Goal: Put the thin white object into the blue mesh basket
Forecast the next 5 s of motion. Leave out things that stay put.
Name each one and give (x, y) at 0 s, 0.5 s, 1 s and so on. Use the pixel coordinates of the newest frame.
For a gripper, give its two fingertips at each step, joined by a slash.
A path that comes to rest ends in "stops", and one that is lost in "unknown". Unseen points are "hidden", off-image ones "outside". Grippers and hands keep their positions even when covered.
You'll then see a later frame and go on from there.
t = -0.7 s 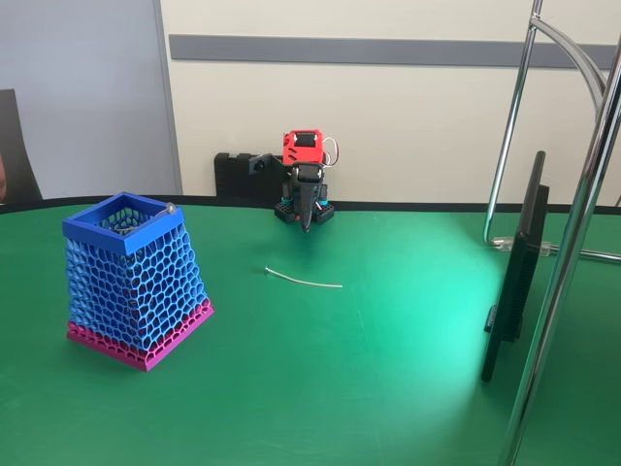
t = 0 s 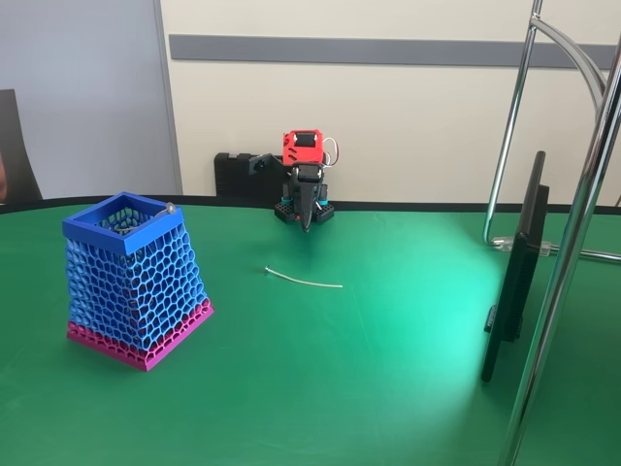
white zip tie: (302, 281) (302, 281) (302, 281) (302, 281) (302, 281) (302, 281) (302, 281) (300, 279) (296, 276) (264, 232) (212, 161)
gripper: (306, 234)/(306, 234) (306, 237)/(306, 237) (304, 237)/(304, 237) (297, 237)/(297, 237) (293, 247)/(292, 248) (284, 259)/(276, 263) (279, 267)/(272, 272) (276, 270)/(270, 275) (269, 271)/(269, 272) (245, 237)/(245, 237) (183, 129)/(183, 128)

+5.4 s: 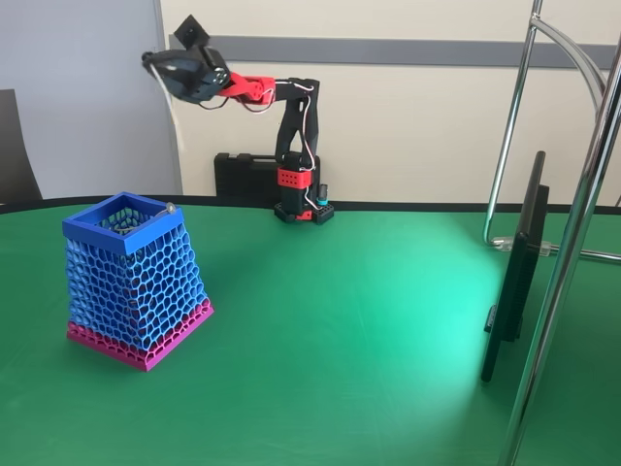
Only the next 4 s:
white zip tie: (170, 104) (155, 159) (141, 215) (143, 220) hidden hidden hidden hidden hidden
gripper: (140, 58)/(141, 57) (104, 130)/(104, 130) (104, 196)/(105, 195) (127, 187)/(137, 177) (170, 179)/(185, 168) (242, 187)/(242, 187) (295, 220)/(295, 220) (299, 230)/(299, 230) (299, 234)/(299, 234)

